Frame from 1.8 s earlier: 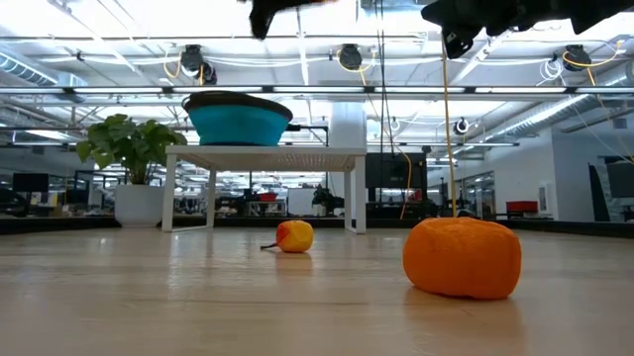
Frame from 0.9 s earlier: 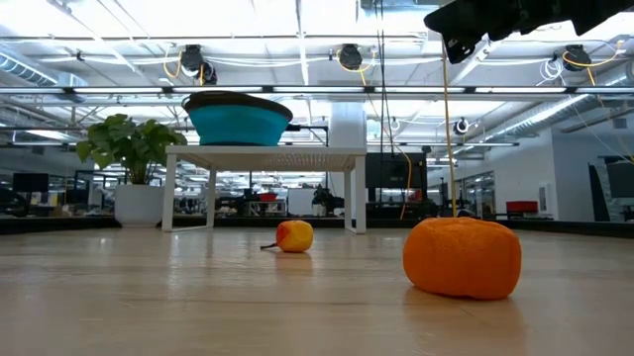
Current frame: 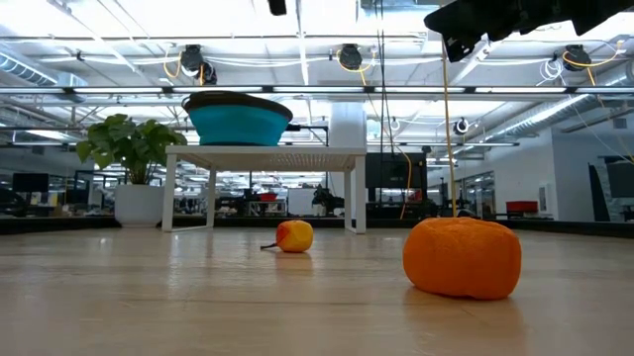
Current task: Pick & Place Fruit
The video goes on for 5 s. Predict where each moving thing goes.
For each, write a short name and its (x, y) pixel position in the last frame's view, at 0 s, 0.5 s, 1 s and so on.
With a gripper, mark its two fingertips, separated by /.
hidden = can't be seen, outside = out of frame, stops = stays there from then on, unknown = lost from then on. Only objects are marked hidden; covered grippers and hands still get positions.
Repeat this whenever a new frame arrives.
small yellow-orange peach: hidden (317, 40) (294, 66) (267, 89) (260, 94) hidden hidden hidden hidden hidden hidden
robot's left gripper: outside (319, 32)/(323, 23) (296, 66)/(301, 62) (259, 90)/(264, 89) (259, 95)/(263, 94) (248, 103)/(256, 102) (254, 68)/(261, 64) (295, 11)/(298, 5) (338, 7)/(340, 5) (318, 61)/(318, 60) (293, 131)/(296, 129)
robot's right gripper: (425, 23)/(424, 24) (425, 23)/(424, 24) (418, 34)/(418, 34) (414, 43)/(413, 44) (412, 48)/(412, 49) (412, 48)/(412, 48) (412, 48)/(412, 48) (413, 51)/(413, 51) (417, 62)/(417, 62) (421, 70)/(421, 70) (421, 71)/(421, 71)

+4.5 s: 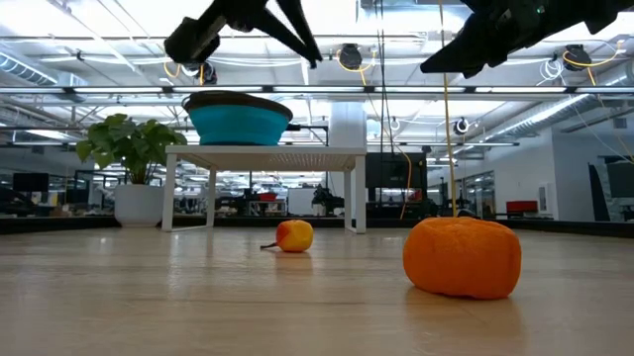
yellow-red pear: (294, 236) (294, 236) (294, 236) (294, 236) (294, 236) (294, 236) (294, 236) (294, 236) (327, 167) (387, 39) hidden
robot's left gripper: (318, 61)/(318, 60) (293, 131)/(296, 129) (274, 193)/(311, 176) (276, 202)/(331, 177) (274, 225)/(322, 206) (272, 249)/(319, 233) (269, 250)/(317, 234) (274, 248)/(312, 236) (319, 181)/(339, 170) outside outside

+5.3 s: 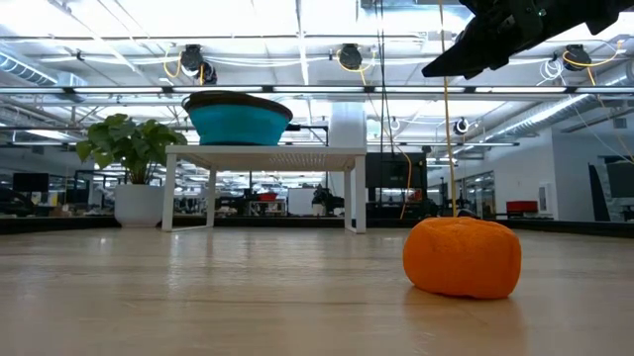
yellow-red pear: hidden hidden hidden (367, 22) (309, 72) hidden hidden hidden hidden hidden hidden
robot's left gripper: outside outside outside (368, 31)/(378, 18) (311, 74)/(319, 68) (269, 107)/(277, 104) (258, 115)/(267, 112) (261, 113)/(271, 109) (261, 91)/(276, 83) (296, 2)/outside outside

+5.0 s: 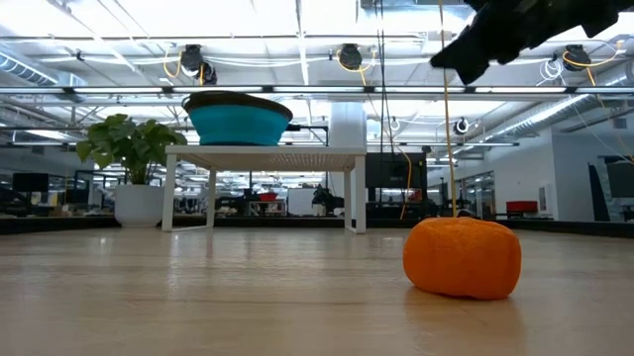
orange tangerine: (462, 258) (462, 258) (462, 258) (462, 258) (462, 258) (462, 258) (462, 258) (462, 258) (462, 258) (439, 236) (410, 209)
robot's left gripper: outside outside (294, 15)/(295, 14) (218, 17)/(218, 16) (165, 34)/(164, 33) (155, 41)/(155, 41) (156, 43)/(154, 40) (153, 52)/(151, 49) stops
robot's right gripper: (429, 68)/(429, 68) outside outside outside (392, 34)/(391, 35) (439, 79)/(416, 89) (486, 134)/(388, 153) (522, 244)/(397, 241) (525, 293)/(417, 276) (500, 279)/(399, 266) (423, 232)/(383, 236)

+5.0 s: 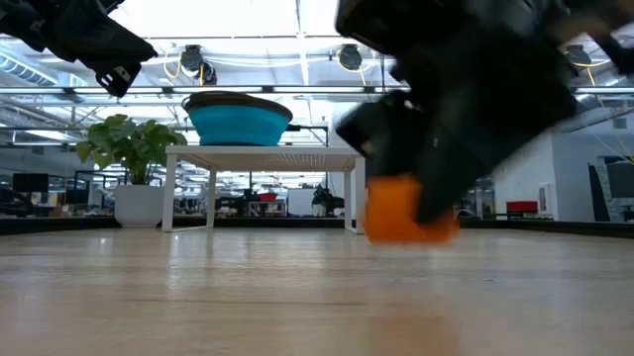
orange tangerine: (410, 209) (314, 117) (384, 46) hidden hidden hidden hidden (286, 11) (302, 34) (287, 48) (268, 69)
robot's left gripper: (153, 52)/(151, 49) (153, 52)/(151, 49) (152, 54)/(150, 51) (152, 54)/(150, 51) (152, 53)/(150, 51) (152, 53)/(150, 51) (152, 54)/(150, 51) (161, 47)/(159, 45) (166, 40)/(164, 37) (176, 31)/(175, 28) (189, 44)/(187, 42)
robot's right gripper: (423, 232)/(383, 236) (295, 101)/(302, 137) (349, 30)/(360, 92) outside outside outside outside outside/(278, 9) (293, 26)/(298, 31) (281, 38)/(286, 43) (264, 75)/(268, 78)

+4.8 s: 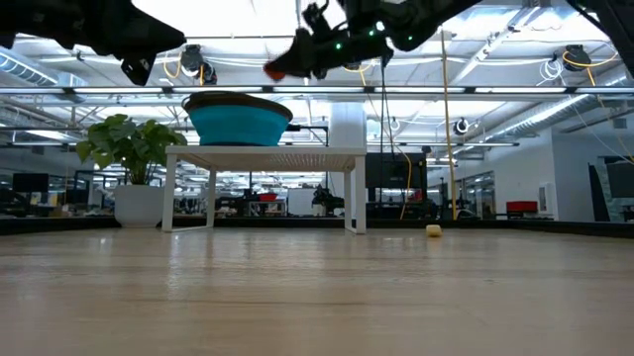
orange tangerine: (275, 70) (258, 67) (241, 52) (232, 30) (234, 26) (235, 26) (235, 27) (236, 37) (238, 52) (239, 61) hidden
robot's left gripper: (184, 38)/(183, 36) (202, 54)/(202, 52) (203, 28)/(204, 20) (222, 34)/outside (243, 36)/outside (249, 40)/(253, 3) (250, 32)/(252, 15) (248, 31)/(250, 14) (248, 41)/(253, 30) (247, 80)/(254, 76) (239, 101)/(247, 98)
robot's right gripper: (268, 58)/(272, 62) (256, 73)/(261, 77) (230, 39)/(233, 39) (222, 24)/(226, 24) (228, 20)/(233, 19) (228, 21)/(232, 21) (228, 23)/(232, 23) (246, 39)/(252, 41) (294, 52)/(294, 56) (298, 41)/(298, 41) (308, 40)/(308, 40)

